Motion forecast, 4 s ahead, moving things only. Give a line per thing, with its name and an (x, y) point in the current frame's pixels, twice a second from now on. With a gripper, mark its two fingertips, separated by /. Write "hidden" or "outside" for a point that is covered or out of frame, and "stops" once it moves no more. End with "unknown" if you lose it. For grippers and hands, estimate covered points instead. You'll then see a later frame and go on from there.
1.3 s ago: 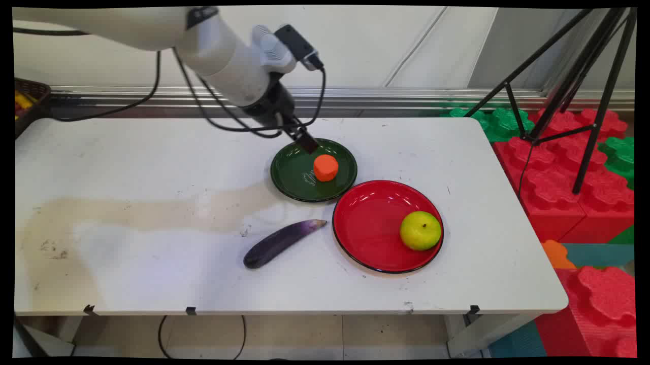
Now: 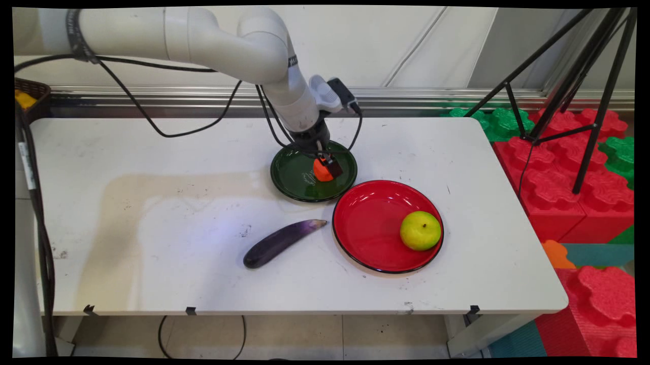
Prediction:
orange block: (326, 168) (326, 168) (323, 162) (315, 147) (294, 148) (268, 164) (241, 180) (235, 191) (237, 201)
robot gripper: (336, 175)/(324, 158) (334, 175)/(325, 161) (331, 168)/(322, 155) (319, 157)/(314, 140) (296, 161)/(293, 140) (267, 177)/(267, 154) (238, 193)/(240, 168) (233, 204)/(236, 178) (236, 213)/(241, 185)

